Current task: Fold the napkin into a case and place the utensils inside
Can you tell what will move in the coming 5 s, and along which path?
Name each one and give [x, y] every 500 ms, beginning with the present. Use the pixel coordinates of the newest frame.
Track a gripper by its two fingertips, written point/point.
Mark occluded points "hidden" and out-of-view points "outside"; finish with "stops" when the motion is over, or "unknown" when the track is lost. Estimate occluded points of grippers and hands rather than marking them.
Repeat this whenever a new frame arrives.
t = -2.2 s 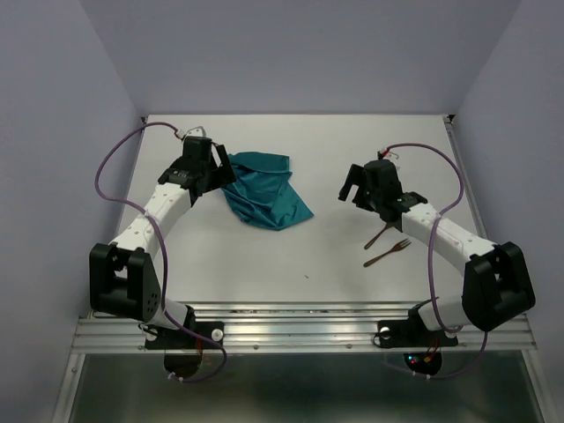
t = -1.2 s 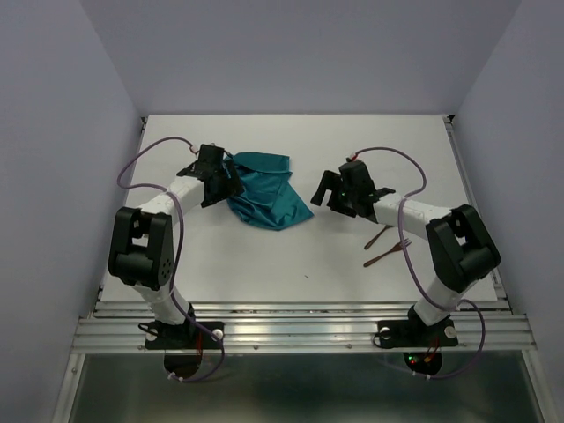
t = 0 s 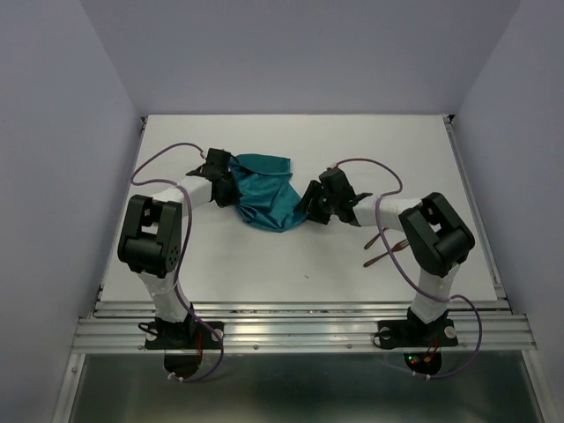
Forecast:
teal cloth napkin: [267, 192] [258, 167] [249, 109] [261, 185] [261, 185] [261, 185] [261, 186] [262, 175] [266, 169] [275, 175] [279, 176]
robot's left gripper: [237, 202]/[237, 202] [235, 150]/[235, 150] [210, 81]/[242, 73] [222, 170]/[248, 167] [204, 223]/[229, 213] [218, 224]/[233, 215] [227, 224]/[227, 224] [215, 153]/[215, 153] [227, 137]/[244, 133] [219, 184]/[244, 178] [250, 203]/[271, 200]
robot's right gripper: [294, 210]/[306, 215] [294, 162]/[294, 162] [321, 117]/[321, 117] [332, 196]/[332, 196] [334, 187]/[334, 187] [333, 187]/[333, 187] [328, 189]/[328, 189] [324, 164]/[324, 164] [337, 152]/[337, 152] [342, 176]/[342, 176] [345, 187]/[345, 187]

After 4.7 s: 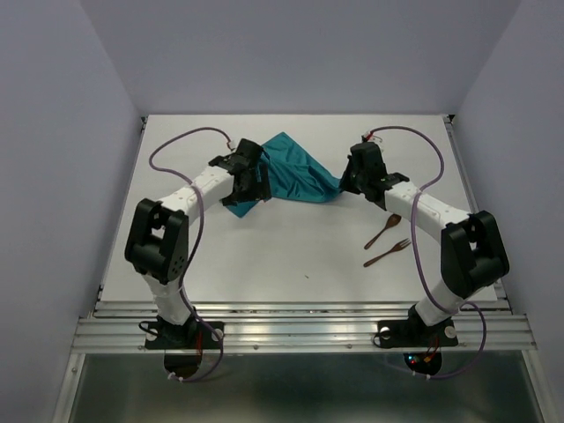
teal cloth napkin: [277, 175] [280, 176] [279, 176] [272, 170] [273, 169] [275, 169] [277, 169] [279, 160] [280, 145] [282, 131] [278, 188]
robot's left gripper: [236, 203]/[264, 199] [252, 196]/[269, 194] [250, 190]/[250, 190] [208, 136]/[211, 135] [215, 175]/[236, 170] [232, 188]/[250, 180] [243, 180]/[243, 180] [232, 131]/[232, 131] [196, 64]/[196, 64] [150, 64]/[150, 64] [185, 93]/[185, 93]
robot's right gripper: [342, 180]/[342, 180] [345, 187]/[345, 187] [346, 188]/[346, 188] [346, 186]/[346, 186] [346, 188]/[346, 188] [346, 189]/[346, 189] [347, 189]/[347, 189] [361, 132]/[361, 132] [402, 68]/[402, 68] [426, 66]/[426, 66] [394, 91]/[394, 91]

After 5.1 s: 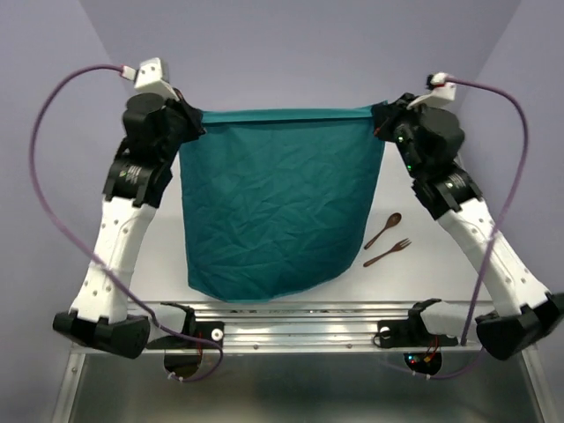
teal cloth napkin: [277, 199] [277, 195] [277, 194] [277, 202] [277, 211] stops
robot's left gripper: [197, 111]/[197, 111] [219, 155]/[219, 155] [222, 136]/[222, 136] [215, 155]/[215, 155] [218, 199]/[218, 199] [218, 205]/[218, 205] [197, 222]/[220, 205] [198, 217]/[210, 208] [199, 236]/[207, 229] [201, 236]/[206, 233] [196, 238]/[202, 233]
robot's right gripper: [380, 103]/[380, 103] [347, 139]/[347, 139] [343, 125]/[343, 125] [346, 149]/[346, 149] [348, 199]/[348, 199] [348, 208]/[348, 208] [346, 219]/[348, 220] [346, 224]/[348, 224] stops

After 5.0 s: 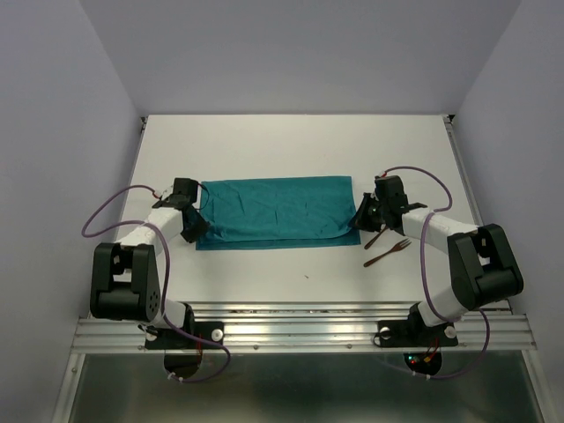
teal cloth napkin: [278, 213] [278, 213] [278, 213] [279, 212] [280, 211] [280, 211] [280, 211] [281, 211] [283, 210] [288, 203] [290, 197]
robot's left gripper: [196, 238]/[202, 233] [196, 244]/[206, 236] [201, 242]/[203, 240] [200, 229]/[200, 229] [199, 208]/[199, 208] [203, 232]/[210, 228] [202, 237]/[212, 231] [204, 242]/[212, 237] [208, 240]/[209, 240] [222, 216]/[222, 216] [222, 213]/[225, 211]
robot's right gripper: [347, 223]/[348, 224] [347, 222]/[348, 222] [347, 222]/[348, 223] [348, 216]/[349, 216] [351, 200]/[352, 200] [350, 209]/[351, 210] [351, 213]/[351, 213] [351, 213]/[351, 213] [354, 213]/[355, 213] [358, 207]/[359, 207] [358, 188]/[359, 188]

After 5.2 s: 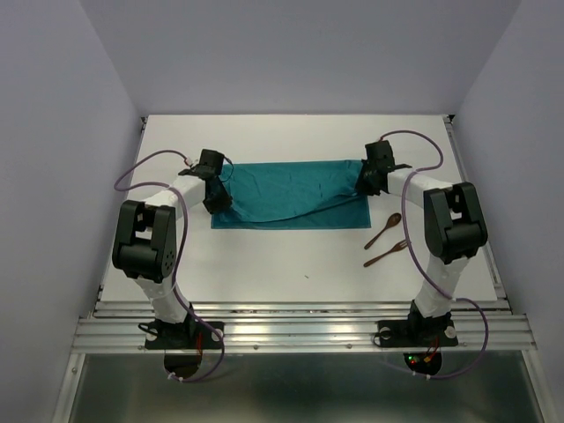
robot's left gripper: [220, 210]/[227, 207] [219, 210]/[232, 204] [222, 219]/[229, 216] [216, 224]/[227, 219] [222, 222]/[224, 221] [225, 213]/[225, 213] [216, 169]/[216, 169] [220, 210]/[220, 210] [220, 202]/[220, 202] [217, 192]/[217, 192] [218, 211]/[218, 211]
robot's right gripper: [358, 188]/[358, 189] [360, 195]/[360, 195] [360, 197]/[361, 198] [361, 196]/[361, 196] [362, 199]/[363, 199] [364, 198]/[365, 199] [362, 166]/[362, 166] [362, 212]/[362, 213] [362, 203]/[362, 204] [364, 201]/[364, 201] [361, 220]/[362, 220]

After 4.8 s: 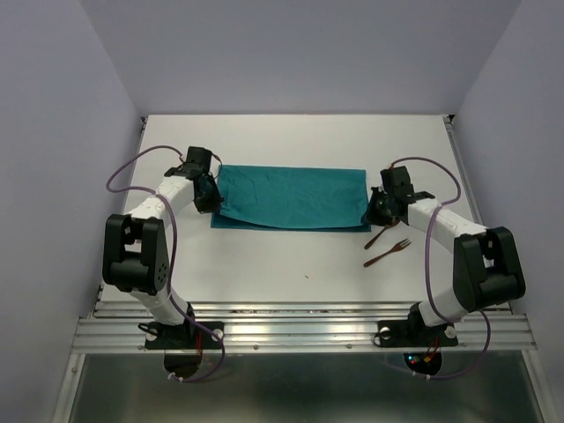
teal cloth napkin: [292, 198] [292, 198] [293, 199] [293, 200] [293, 200] [293, 201] [293, 201] [293, 201] [293, 217] [298, 228] [298, 228]
robot's left gripper: [218, 210]/[218, 210] [218, 210]/[218, 210] [217, 210]/[217, 210] [219, 218]/[219, 218] [212, 221]/[221, 217] [207, 207]/[226, 199] [228, 189]/[241, 183] [239, 188]/[252, 183] [236, 214]/[250, 208] [240, 212]/[256, 207] [276, 195]/[285, 191]
robot's right gripper: [361, 219]/[362, 220] [363, 213]/[364, 213] [366, 214]/[367, 214] [364, 224]/[365, 224] [358, 223]/[370, 227] [365, 205]/[381, 210] [363, 183]/[364, 184] [343, 186]/[345, 187] [343, 205]/[345, 207] [346, 207]/[349, 208] [310, 193]/[311, 193]

